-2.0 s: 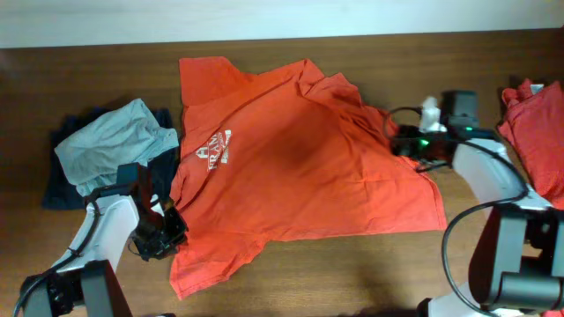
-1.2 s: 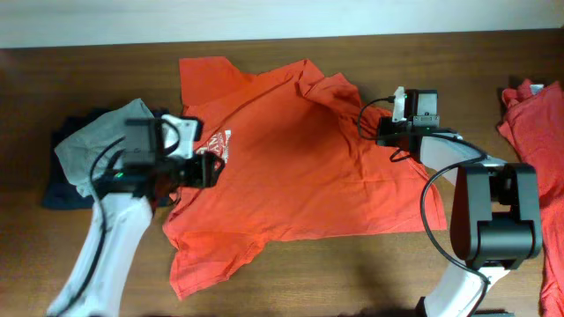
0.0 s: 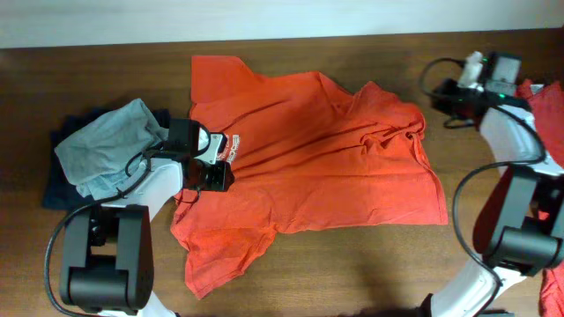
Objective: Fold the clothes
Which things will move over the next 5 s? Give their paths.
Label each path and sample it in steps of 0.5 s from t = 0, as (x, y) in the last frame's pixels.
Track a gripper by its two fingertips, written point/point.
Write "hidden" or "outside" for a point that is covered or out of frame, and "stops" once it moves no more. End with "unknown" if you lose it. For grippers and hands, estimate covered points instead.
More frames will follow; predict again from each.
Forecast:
orange T-shirt with white logo: (297, 163) (297, 163) (297, 163) (301, 159) (301, 159) (301, 159) (302, 158) (304, 154) stops
robot's left gripper: (216, 177)/(231, 178) (216, 177)/(231, 178) (216, 178)/(231, 178) (216, 178)/(231, 179) (214, 152)/(235, 154) (215, 123)/(235, 126) (215, 126)/(236, 129) (215, 131)/(240, 134) (211, 102)/(238, 107) (164, 115)/(197, 119) (136, 177)/(171, 176)
robot's right gripper: (425, 93)/(436, 97) (351, 86)/(372, 89) (361, 81)/(373, 87) (432, 75)/(443, 83) (420, 58)/(434, 69) (355, 87)/(355, 87) (349, 89)/(349, 89) (332, 65)/(332, 66) (413, 51)/(422, 56) (439, 19)/(460, 22) (513, 114)/outside

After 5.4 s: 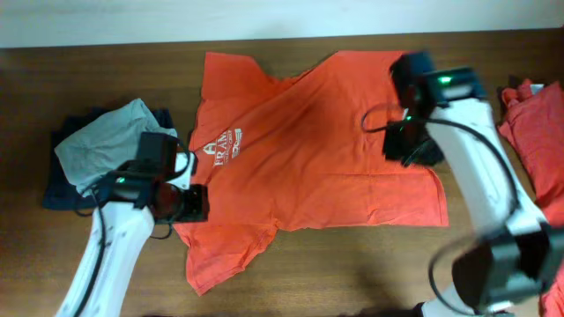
orange T-shirt with white logo: (304, 154) (304, 155) (305, 156) (311, 161) (319, 168) stops
robot's left gripper: (182, 207)/(208, 205) (190, 219)/(214, 217) (190, 221)/(214, 218) (189, 219)/(213, 216) (188, 223)/(209, 220) (165, 186)/(197, 179) (174, 242)/(210, 226) (198, 266)/(221, 255) (198, 285)/(232, 267) (196, 303)/(228, 284) (218, 289)/(218, 289)
robot's right gripper: (395, 159)/(414, 162) (387, 209)/(411, 221) (398, 222)/(402, 224) (433, 243)/(433, 243) (423, 237)/(449, 254) (442, 166)/(481, 196) (424, 187)/(462, 216) (434, 200)/(465, 233) (450, 204)/(477, 241) stops

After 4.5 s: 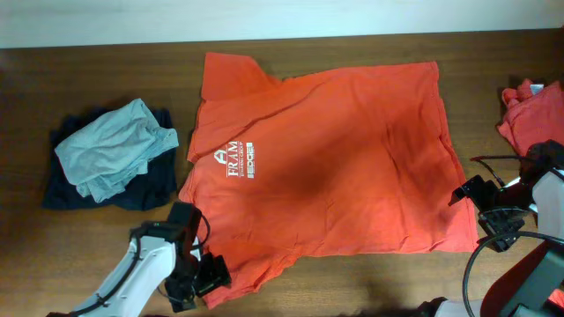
orange T-shirt with white logo: (319, 168) (320, 168) (323, 166) (323, 166) (323, 166) (323, 166) (323, 159) (323, 150) (323, 145) stops
robot's left gripper: (196, 303)/(228, 284) (218, 289)/(218, 289) (220, 256)/(220, 256) (219, 256)/(219, 256) (219, 255)/(219, 254) (215, 256)/(216, 256) (206, 244)/(206, 244) (201, 211)/(201, 210) (204, 180)/(205, 180) (203, 183)/(204, 183) (201, 179)/(202, 179)
robot's right gripper: (450, 203)/(477, 240) (450, 203)/(477, 240) (446, 206)/(472, 242) (464, 223)/(482, 261) (464, 240)/(469, 252) (461, 253)/(461, 253) (485, 246)/(485, 247) (481, 210)/(481, 210) (456, 173)/(456, 174) (462, 162)/(462, 163) (461, 158)/(463, 163)

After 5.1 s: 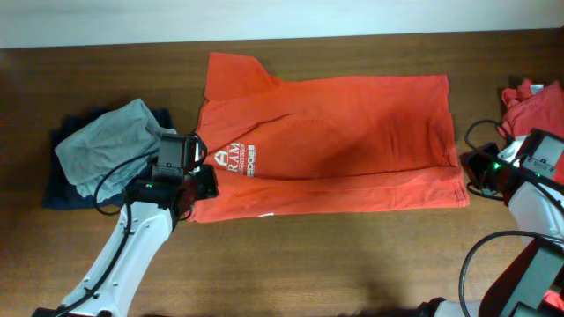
robot's left gripper: (198, 178)/(204, 177) (177, 185)/(211, 180) (197, 180)/(197, 180) (202, 106)/(223, 109) (198, 68)/(226, 70) (196, 72)/(222, 74) (216, 75)/(217, 75) (218, 83)/(218, 83) (219, 81)/(219, 81) (221, 85)/(221, 85) (220, 87)/(220, 87)
robot's right gripper: (461, 155)/(465, 162) (444, 151)/(451, 166) (420, 156)/(433, 170) (374, 143)/(396, 153) (393, 73)/(419, 88) (404, 90)/(430, 107) (413, 84)/(444, 100) (447, 61)/(476, 80) (435, 75)/(455, 90) (432, 80)/(444, 90) (433, 74)/(452, 90)

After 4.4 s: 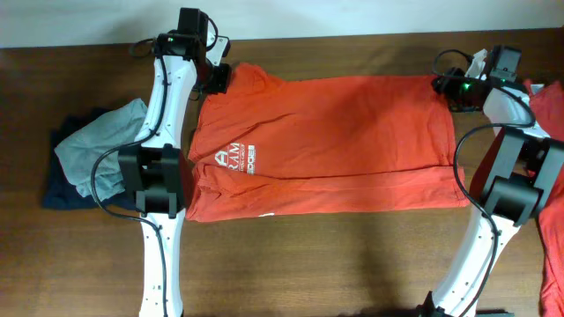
orange T-shirt with white logo: (322, 144) (322, 144) (322, 144) (322, 149) (322, 155) (322, 162) (323, 167) (323, 168) stops
robot's left gripper: (221, 85)/(221, 85) (220, 87)/(220, 87) (220, 87)/(220, 87) (219, 90)/(219, 90) (210, 86)/(210, 86) (201, 102)/(201, 102) (196, 116)/(196, 116) (194, 117)/(194, 117) (205, 132)/(205, 132) (203, 142)/(205, 142) (202, 146)/(204, 147)
robot's right gripper: (431, 81)/(445, 92) (431, 74)/(451, 90) (436, 72)/(452, 85) (432, 82)/(434, 84) (439, 81)/(439, 81) (448, 108)/(448, 108) (462, 128)/(463, 128) (464, 127)/(464, 128) (460, 129)/(461, 130) (451, 143)/(453, 144) (449, 142)/(466, 149)

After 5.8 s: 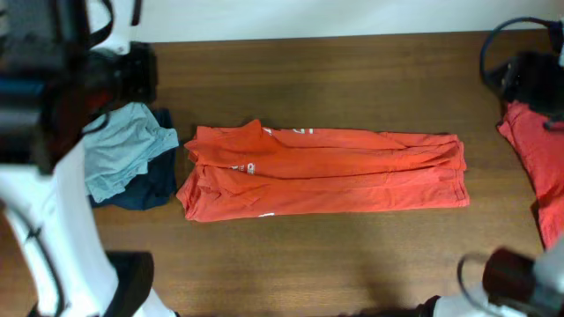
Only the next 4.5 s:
orange T-shirt with white logo: (321, 172) (321, 172) (321, 172) (321, 172) (321, 172) (322, 173) (323, 173) (337, 175) (371, 175) (362, 173)
robot's left gripper: (143, 62)/(163, 64) (159, 101)/(181, 101) (191, 126)/(217, 128) (171, 121)/(209, 123) (162, 118)/(201, 119) (162, 118)/(201, 119) (163, 118)/(202, 119) (162, 118)/(201, 119) (121, 93)/(164, 89) (101, 77)/(149, 72)
robot's right gripper: (481, 77)/(516, 91) (466, 86)/(509, 104) (445, 136)/(472, 157) (459, 150)/(482, 171) (443, 158)/(462, 177) (435, 154)/(450, 171) (447, 173)/(448, 175) (462, 179)/(462, 179) (532, 136)/(533, 137) (396, 124)/(397, 124)

